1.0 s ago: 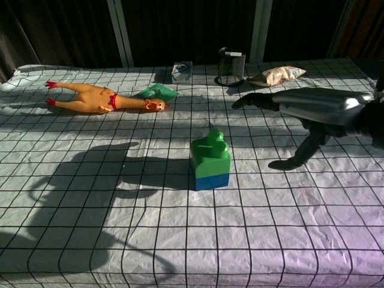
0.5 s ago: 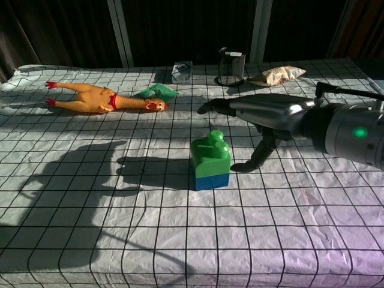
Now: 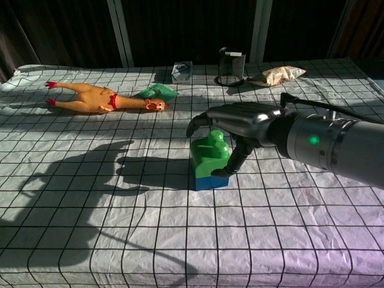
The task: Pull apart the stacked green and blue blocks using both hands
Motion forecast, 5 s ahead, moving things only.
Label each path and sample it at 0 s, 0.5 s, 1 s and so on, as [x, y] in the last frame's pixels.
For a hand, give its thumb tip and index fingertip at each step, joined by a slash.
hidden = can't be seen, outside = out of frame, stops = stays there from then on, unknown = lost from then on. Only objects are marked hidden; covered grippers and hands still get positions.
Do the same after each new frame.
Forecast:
green toy block: [211, 154] [217, 155] [218, 142] [198, 76] [151, 41] [117, 34] [97, 36] [95, 40] [96, 38] [100, 31] [110, 20]
blue toy block: [211, 171] [217, 172] [217, 159] [189, 99] [140, 68] [105, 61] [86, 63] [84, 67] [83, 64] [79, 56] [70, 47]
left robot hand: outside outside outside outside [23, 79]/[36, 35] [52, 84]/[62, 49] [66, 81]/[66, 58] [71, 80]/[67, 63] [70, 73]/[66, 59] [63, 62]/[61, 50] [49, 52]/[49, 41]
right robot hand: [211, 173]/[188, 136] [213, 169]/[199, 143] [213, 157]/[200, 129] [194, 82]/[194, 57] [143, 40]/[153, 18] [106, 32]/[119, 9] [85, 34]/[99, 11] [81, 38]/[97, 15] [83, 36]/[99, 13] [88, 27]/[104, 6] [97, 16]/[114, 0]

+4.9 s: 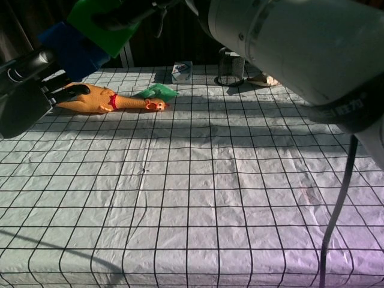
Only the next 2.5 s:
green toy block: [106, 23] [126, 10] [224, 80] [256, 128] [249, 139] [248, 140]
blue toy block: [74, 51] [53, 32] [48, 97] [59, 135] [84, 139] [89, 139]
left robot hand: [53, 55]/[54, 44] [29, 40]/[30, 29] [34, 106]/[34, 83] [52, 143]/[50, 118] [59, 153]/[59, 114] outside
right robot hand: [92, 19]/[110, 0] [114, 4]/[130, 0] [216, 82]/[217, 65] [249, 135]/[243, 114] [263, 126]/[246, 88] outside

